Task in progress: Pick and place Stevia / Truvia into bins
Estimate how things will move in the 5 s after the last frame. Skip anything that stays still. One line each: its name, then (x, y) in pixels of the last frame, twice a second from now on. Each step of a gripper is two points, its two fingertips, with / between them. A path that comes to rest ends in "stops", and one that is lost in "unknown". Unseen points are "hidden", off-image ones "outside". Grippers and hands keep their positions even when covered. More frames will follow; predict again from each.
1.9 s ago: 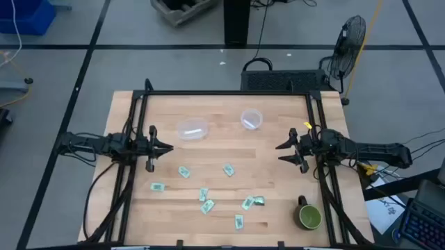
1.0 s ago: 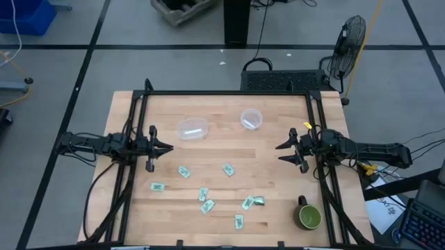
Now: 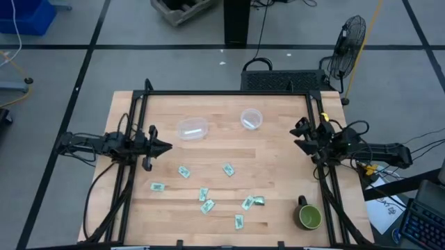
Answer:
green sweetener packet: (259, 201) (259, 201) (259, 201) (259, 201) (259, 201) (258, 195) (258, 191) (258, 191) (259, 192) (258, 189) (257, 187)
robot's left gripper: (171, 145)/(171, 146) (171, 139)/(171, 141) (167, 134)/(167, 135) stops
robot's right gripper: (291, 142)/(287, 134) (272, 174)/(269, 165) (264, 206)/(261, 197) (262, 205)/(259, 196) (263, 204)/(260, 197) (258, 195)/(257, 192) (261, 196)/(260, 190) (264, 197)/(262, 188) (263, 196)/(261, 190) (259, 197)/(259, 195) (256, 197)/(255, 190)

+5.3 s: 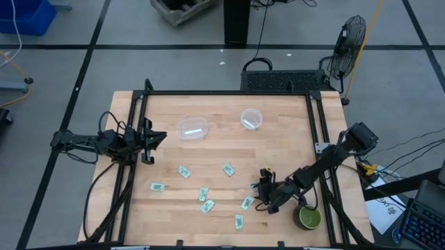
green sweetener packet: (257, 187) (255, 188) (253, 186) (250, 174) (247, 160) hidden hidden hidden hidden (249, 122) hidden
robot's right gripper: (254, 198)/(253, 189) (253, 193)/(252, 188) (251, 190)/(251, 190) (248, 183)/(248, 183) (244, 163)/(244, 163) (244, 139)/(244, 139) (248, 118)/(248, 118) (247, 112)/(247, 112) (248, 114)/(248, 114) (248, 114)/(249, 113) (239, 124)/(241, 120)

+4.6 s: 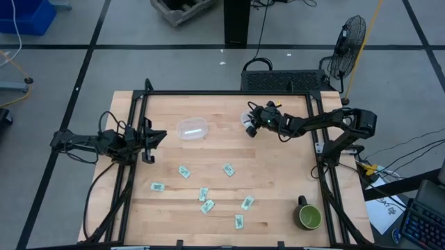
robot's left gripper: (166, 131)/(166, 133) (164, 138)/(164, 140) (169, 138)/(169, 140) (178, 137)/(178, 143) (197, 152)/(199, 160) (196, 167)/(199, 175) (186, 169)/(189, 176) (186, 170)/(190, 177) (187, 171)/(191, 177) (190, 172)/(190, 173) (196, 162)/(197, 163)
robot's right gripper: (247, 115)/(249, 113) (237, 128)/(239, 123) (234, 162)/(233, 157) (238, 180)/(237, 173) (239, 182)/(238, 176) (241, 189)/(239, 183) stops

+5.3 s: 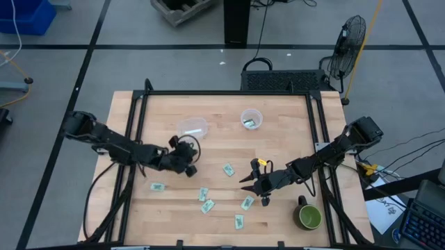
green sweetener packet: (248, 203) (248, 203) (248, 203) (248, 203) (248, 203) (247, 203) (247, 203) (246, 202) (246, 202) (244, 192) (242, 173)
robot's left gripper: (197, 150)/(198, 151) (194, 127)/(195, 129) (193, 125)/(194, 126) (192, 126)/(197, 129) (208, 131)/(213, 137) (216, 152)/(217, 160) stops
robot's right gripper: (241, 188)/(239, 182) (241, 188)/(239, 182) (240, 185)/(239, 180) (240, 185)/(239, 180) (243, 191)/(241, 185) (258, 203)/(253, 196) (254, 205)/(249, 198) (253, 200)/(249, 195) (252, 198)/(251, 196) (251, 197)/(251, 197) (247, 172)/(247, 172)

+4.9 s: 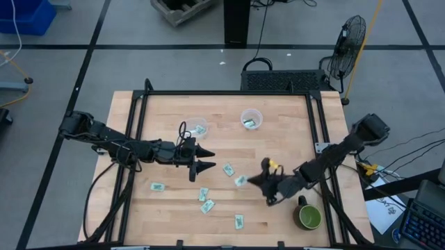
green sweetener packet: (241, 181) (243, 142) (246, 114) (248, 115) (249, 117) stops
robot's left gripper: (215, 155)/(216, 163) (215, 155)/(216, 163) (215, 155)/(216, 164) (215, 155)/(216, 163) (215, 155)/(216, 164) (215, 158)/(215, 168) (210, 171)/(210, 182) (225, 185)/(226, 197) (229, 172)/(231, 182) (229, 169)/(232, 179) (231, 171)/(232, 176)
robot's right gripper: (247, 180)/(247, 180) (245, 141)/(245, 141) (250, 118)/(250, 118) (251, 118)/(251, 118) (252, 118)/(253, 116) (239, 128)/(241, 123) (237, 156)/(237, 149) (241, 167)/(240, 161) (248, 176)/(246, 169) stops

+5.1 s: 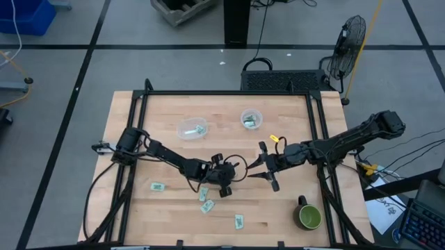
robot's left gripper: (231, 171)/(232, 175) (229, 169)/(230, 171) (221, 157)/(222, 159) (210, 139)/(211, 140) (196, 125)/(197, 126) (194, 122)/(197, 124) (198, 123)/(205, 128) (214, 138)/(219, 145) (220, 158)/(222, 167) stops
robot's right gripper: (248, 176)/(246, 169) (248, 176)/(246, 170) (248, 176)/(246, 170) (248, 176)/(247, 170) (248, 176)/(246, 170) (248, 176)/(247, 170) (249, 176)/(247, 171) (247, 198)/(245, 193) (248, 210)/(245, 206) (244, 219)/(241, 215) (240, 234)/(237, 230)

